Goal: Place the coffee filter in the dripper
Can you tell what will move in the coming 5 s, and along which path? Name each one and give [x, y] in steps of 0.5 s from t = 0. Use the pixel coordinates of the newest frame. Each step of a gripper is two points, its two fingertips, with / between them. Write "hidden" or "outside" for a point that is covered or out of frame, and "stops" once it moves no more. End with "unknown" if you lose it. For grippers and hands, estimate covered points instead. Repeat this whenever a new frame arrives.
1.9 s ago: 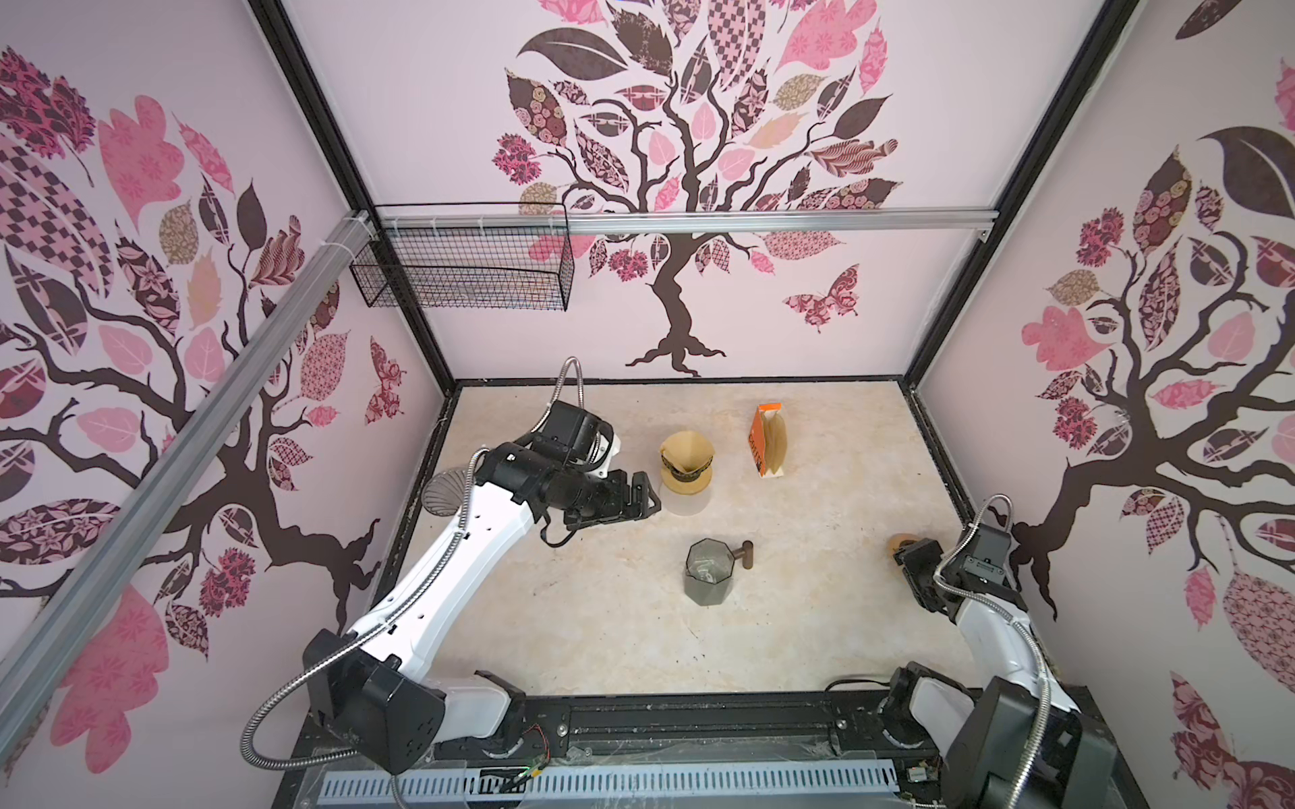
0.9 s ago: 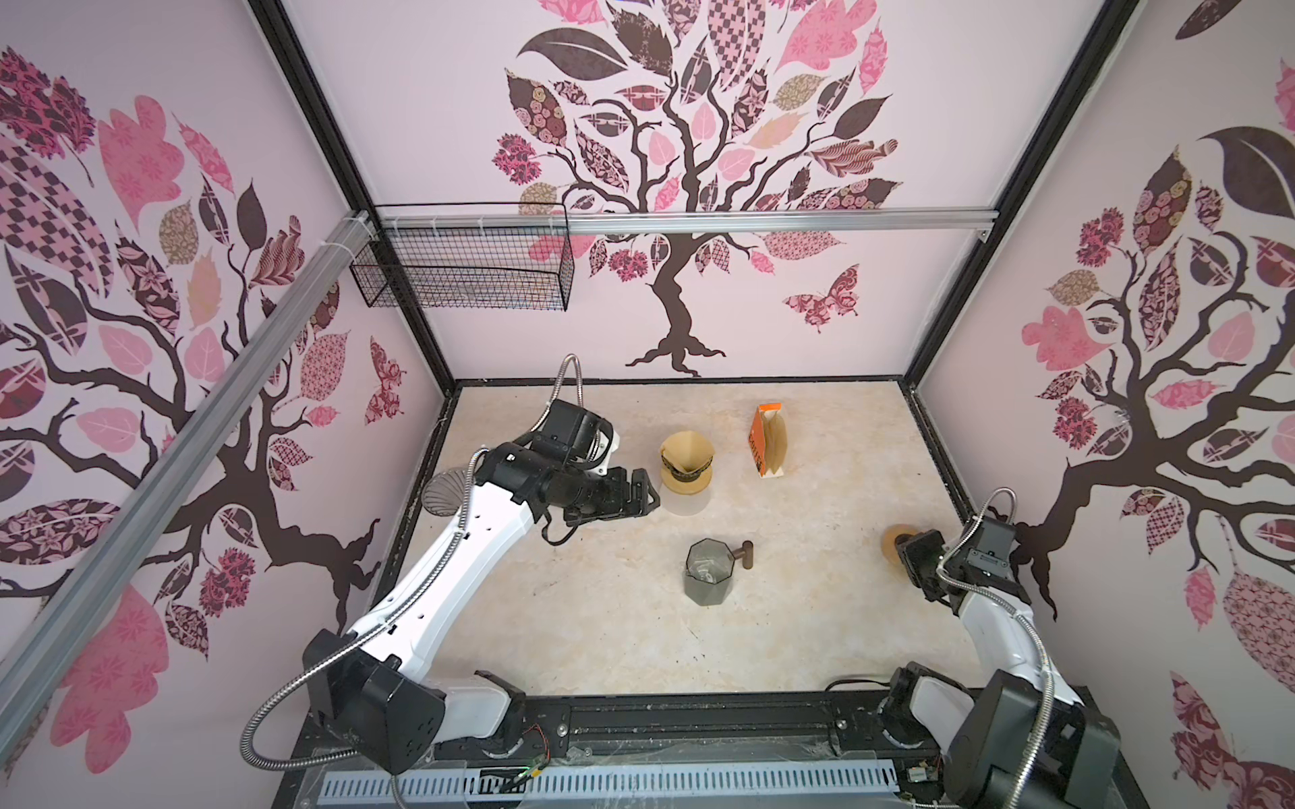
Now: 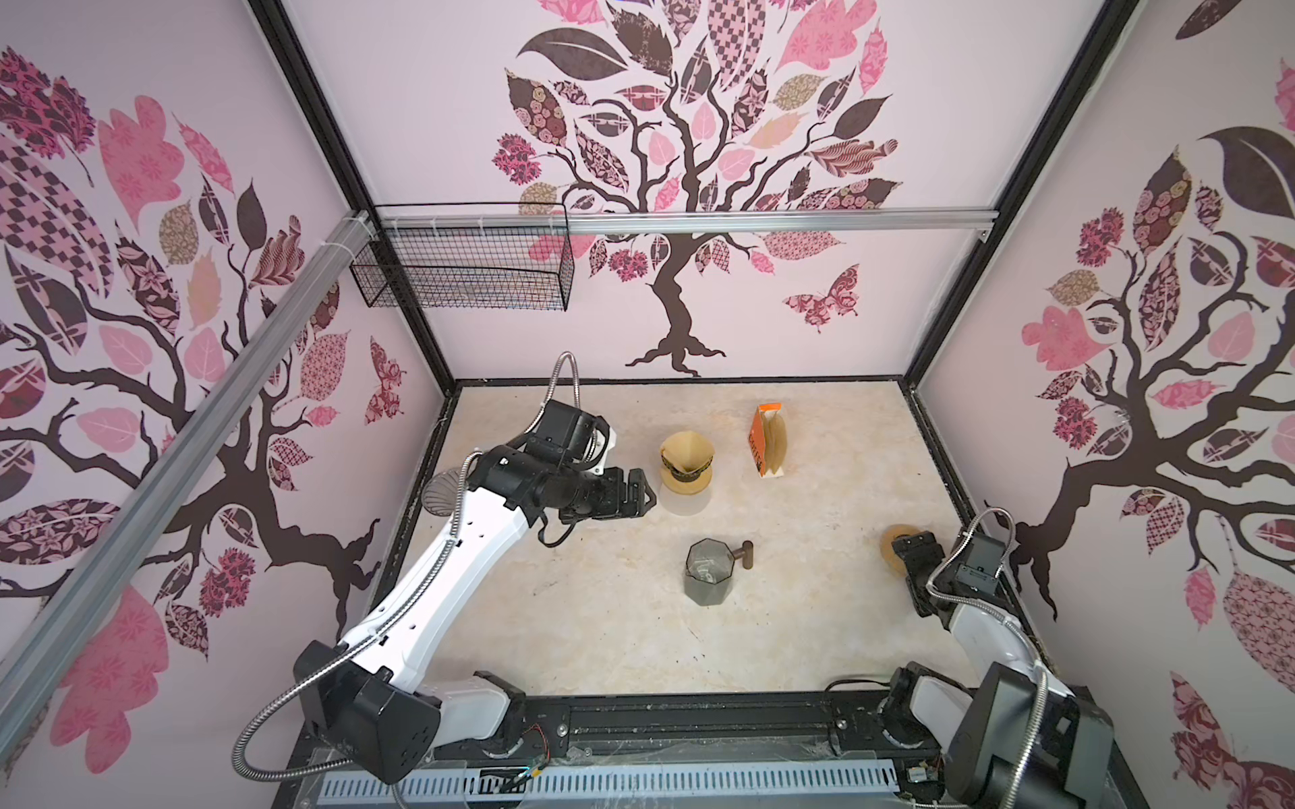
wooden dripper holder ring: [902, 546] [902, 546] [904, 542] [906, 538] [911, 524] [881, 482] [826, 439] [775, 466] [752, 502] [729, 534] [718, 548]
robot's left gripper: [604, 507]/[654, 502] [623, 501]/[667, 503] [628, 502]/[671, 506] [628, 503]/[672, 506] [628, 502]/[671, 506] [623, 500]/[669, 500] [618, 487]/[662, 477] [613, 467]/[650, 446] [599, 497]/[637, 484] [622, 502]/[659, 500] [630, 508]/[666, 504]
robot's right gripper: [898, 540]/[913, 584] [908, 533]/[915, 571] [910, 540]/[913, 561] [910, 544]/[912, 554] [914, 528]/[916, 536] [887, 475]/[890, 482] [830, 441]/[833, 448] [777, 459]/[780, 464] [760, 504]/[763, 508] [733, 538]/[738, 541] [726, 545]/[729, 549]

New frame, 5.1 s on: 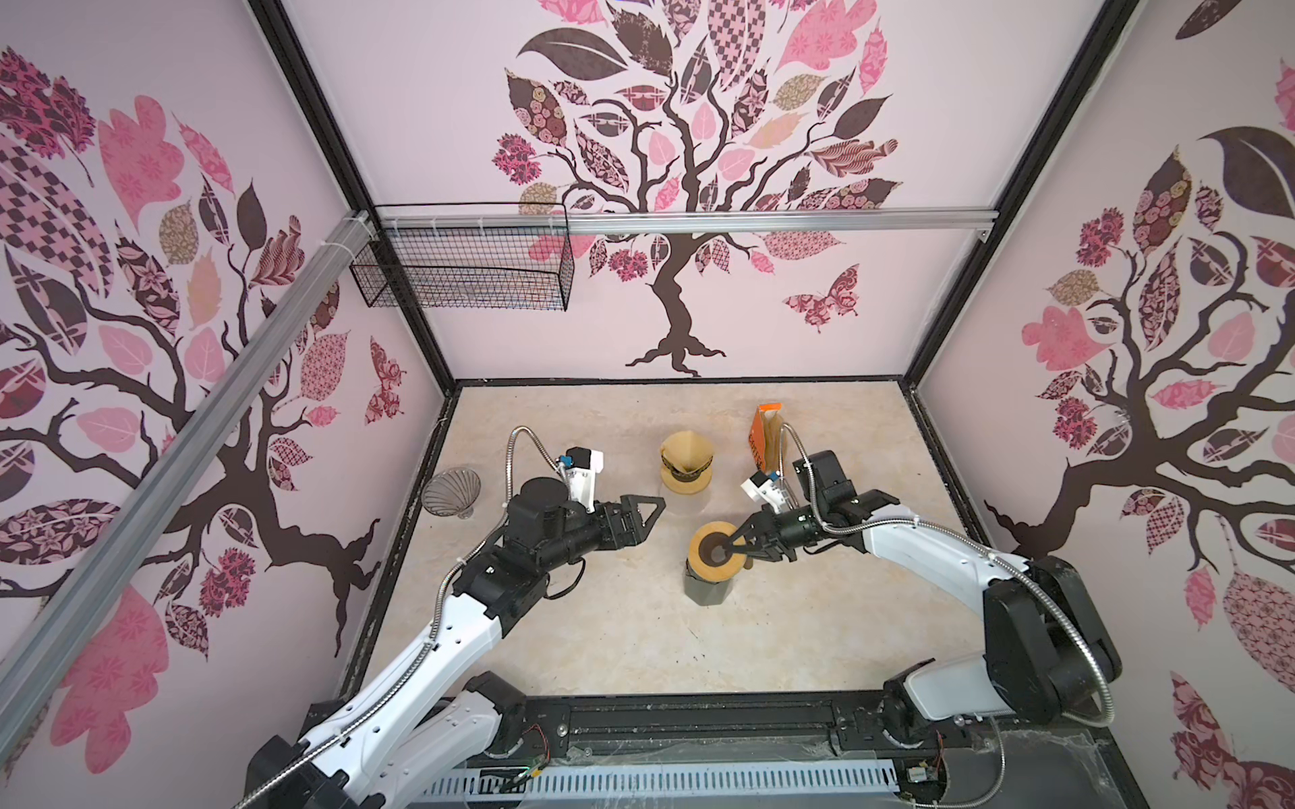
robot's left gripper: [629, 509]/[665, 505] [624, 508]/[661, 502] [623, 509]/[660, 502] [621, 510]/[659, 503] [616, 536]/[657, 531] [625, 564]/[657, 564] [656, 571]/[674, 574] [665, 569]/[679, 570] [675, 566]/[687, 567] [674, 556]/[687, 558] [598, 504]/[641, 500]
robot's right gripper: [723, 548]/[727, 552] [720, 554]/[724, 556] [719, 555]/[725, 559] [720, 556]/[727, 561] [724, 551]/[733, 556] [743, 530]/[754, 536] [771, 528]/[784, 535] [773, 535]/[787, 542] [771, 537]/[785, 543] [770, 537]/[785, 544] [757, 493]/[787, 508]

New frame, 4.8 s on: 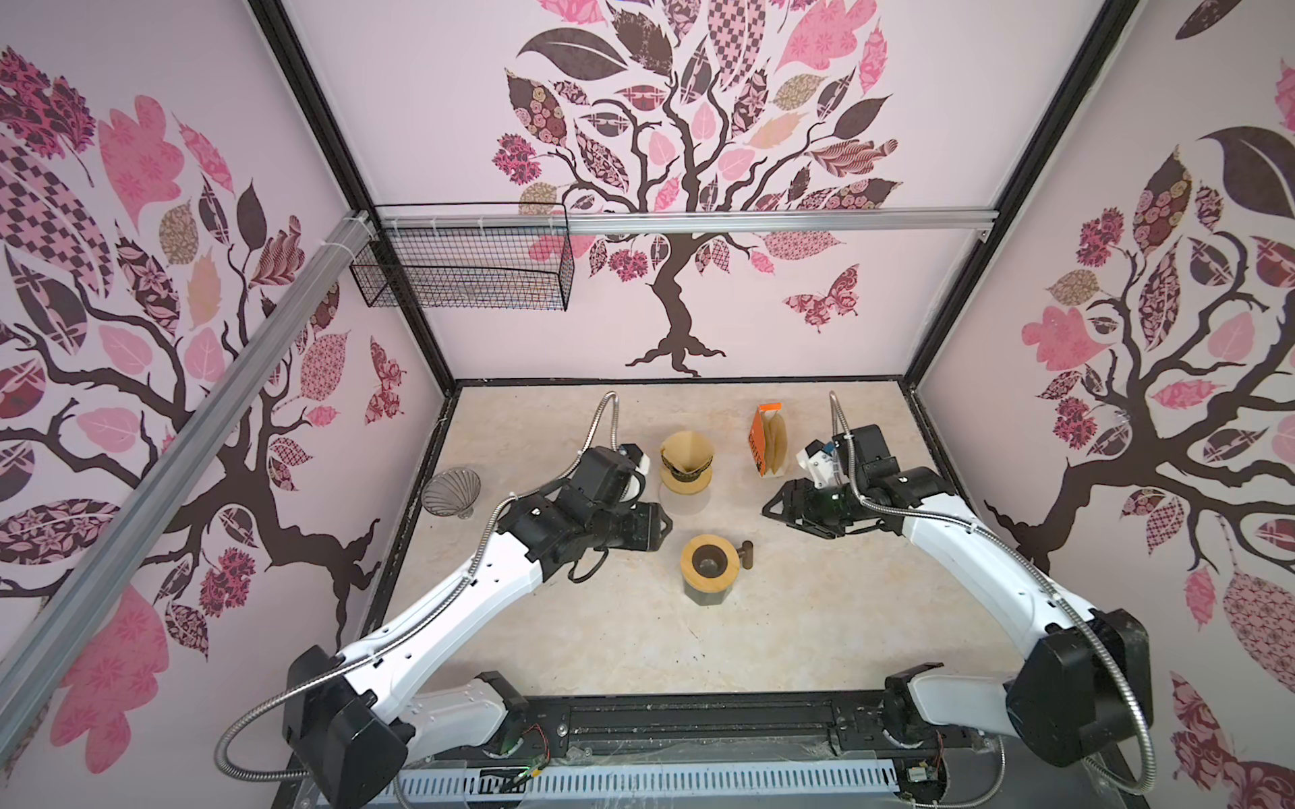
ribbed glass dripper: [451, 491] [451, 491] hidden [451, 491] [451, 491] [451, 491] [452, 489] [455, 483] [473, 467] [512, 437] [576, 443]
robot's left gripper: [645, 524]/[670, 526] [563, 481]/[617, 475] [475, 484]/[518, 447] [441, 508]/[458, 465] [446, 528]/[451, 495] [449, 520]/[451, 499] [452, 517]/[453, 507] [454, 510]/[454, 507] [467, 487]/[467, 484] [514, 458]/[514, 455] [565, 455]/[566, 452]
robot's right gripper: [762, 512]/[786, 522] [757, 468]/[791, 488] [783, 442]/[820, 467] [765, 462]/[799, 486] [747, 471]/[783, 495] [746, 464]/[781, 490] [746, 466]/[780, 492] [745, 464]/[779, 489] [750, 464]/[787, 487] [759, 454]/[800, 473] [758, 459]/[800, 482]

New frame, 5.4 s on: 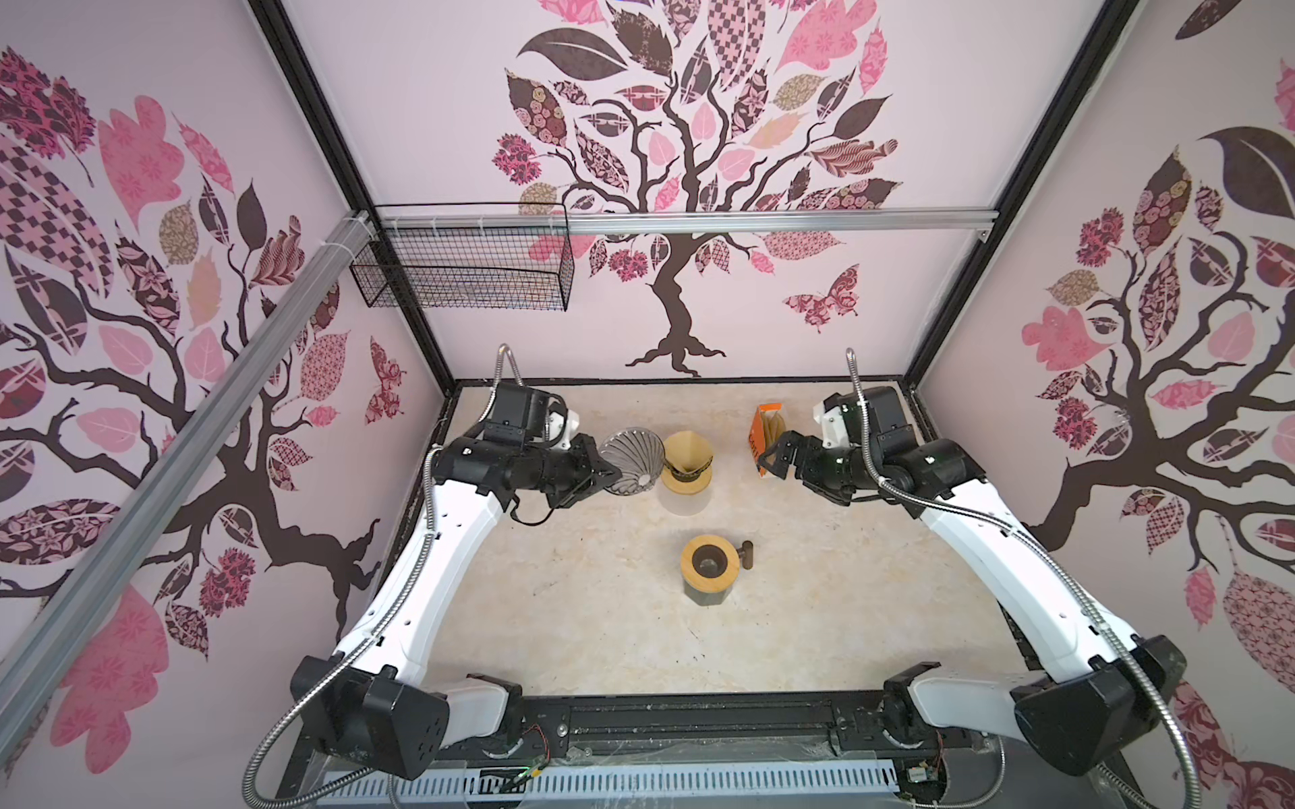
ribbed glass dripper: [631, 461] [682, 508] [712, 537] [714, 540] [714, 543] stops
robot's left gripper: [617, 478]/[620, 476] [682, 531]/[686, 530] [691, 542]/[694, 542] [692, 541]/[695, 541] [692, 546]/[695, 546] stops
robot's right gripper: [759, 460]/[802, 481] [761, 467]/[806, 482] [763, 474]/[807, 487] [759, 485]/[802, 495] [757, 489]/[800, 500] [755, 496]/[797, 505] [742, 525]/[778, 528] [739, 537]/[759, 537] [739, 539]/[752, 540] [740, 545]/[746, 545] [739, 544]/[742, 544]

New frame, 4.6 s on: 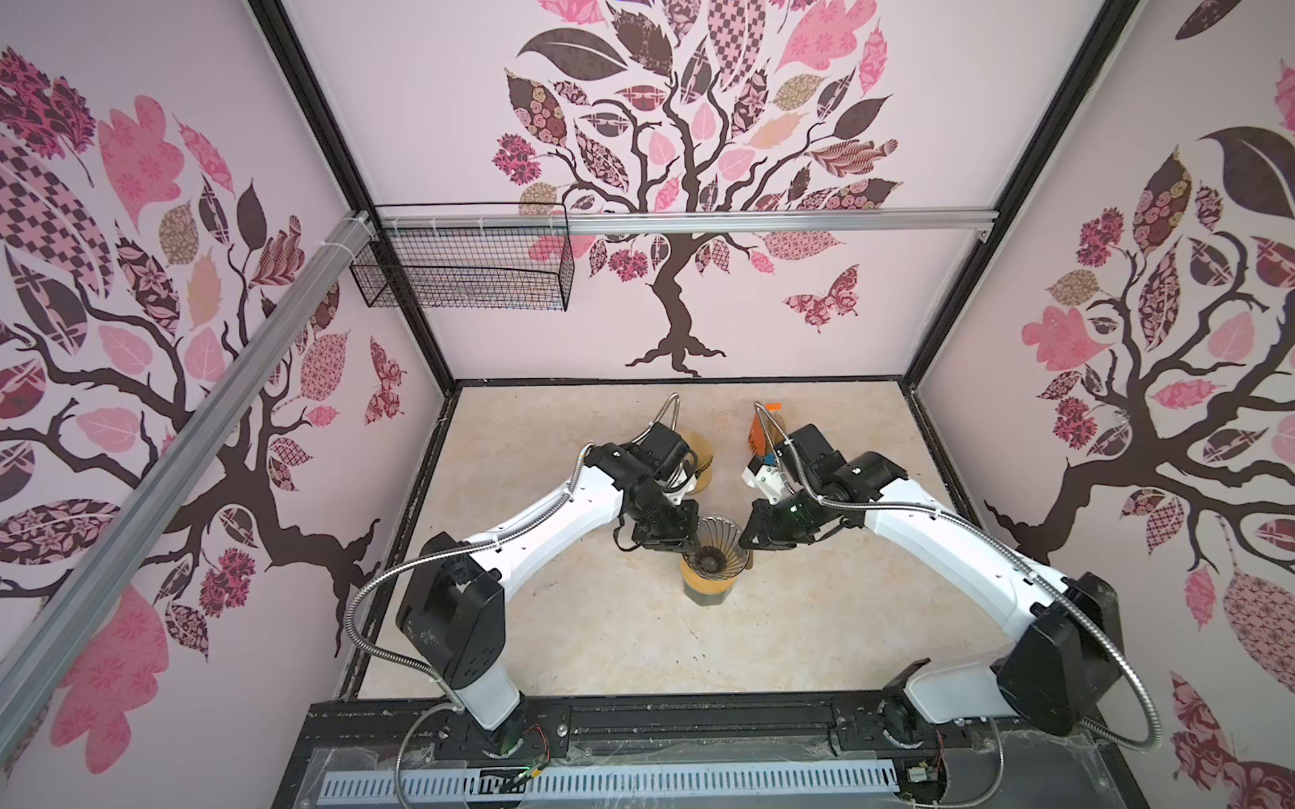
robot's left gripper: [690, 550]/[698, 550] [683, 548]/[699, 547] [674, 542]/[690, 542] [674, 546]/[687, 546] [675, 551]/[684, 551] [679, 551]/[682, 551] [679, 551]/[682, 551] [680, 551]/[682, 551] [680, 550]/[682, 550] [680, 550]/[682, 550] [667, 537]/[669, 536]

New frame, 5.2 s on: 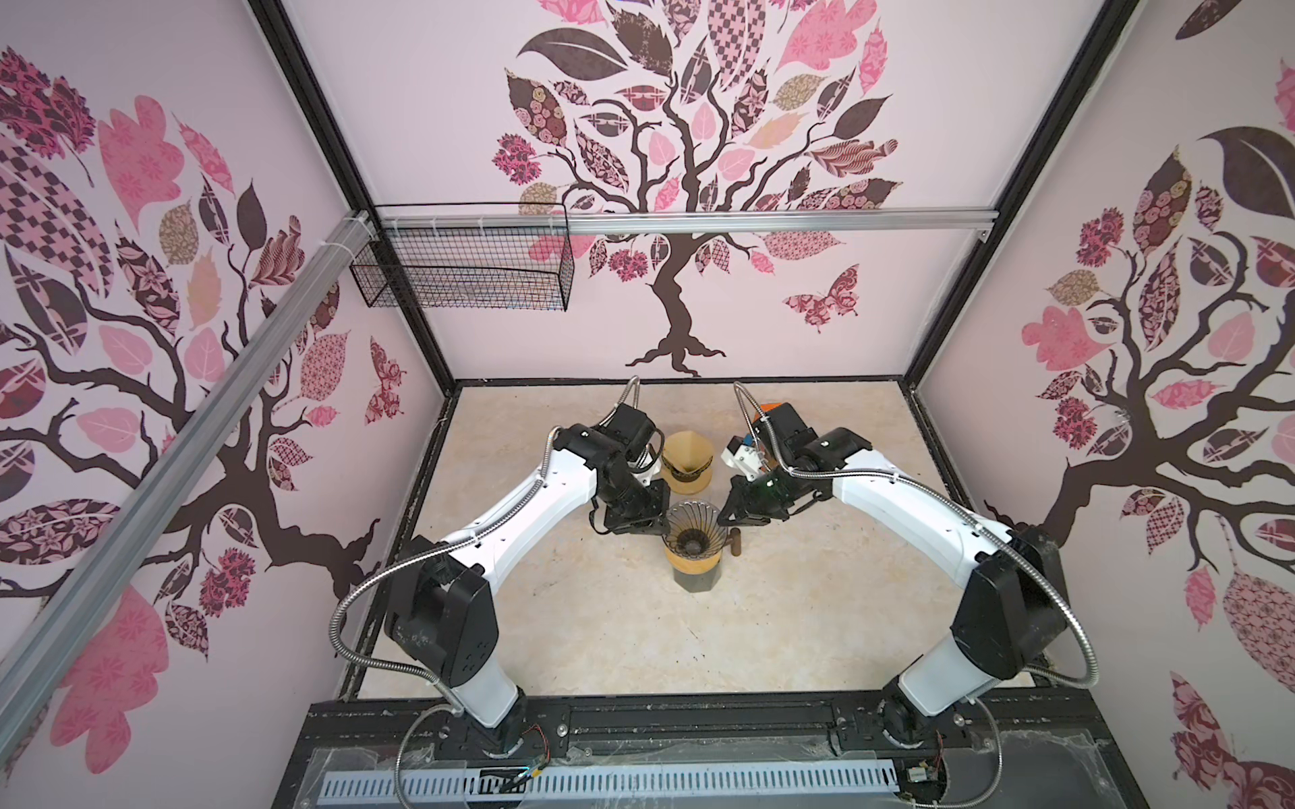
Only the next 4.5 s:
robot's left gripper: [662, 532]/[665, 531] [664, 529]/[666, 529] [669, 530]/[671, 530] [666, 530]/[671, 529] [662, 527]/[670, 526] [662, 525]/[670, 524] [642, 499]/[655, 499] [599, 461]/[654, 465] [611, 463]/[663, 465] [627, 478]/[675, 475]
robot's right gripper: [719, 523]/[721, 523] [719, 520]/[721, 520] [725, 522]/[727, 522] [724, 521]/[726, 521] [723, 518]/[726, 518] [725, 517]/[731, 517] [733, 497]/[741, 498] [779, 446]/[791, 449] [780, 418]/[787, 420] [769, 414]/[774, 415]

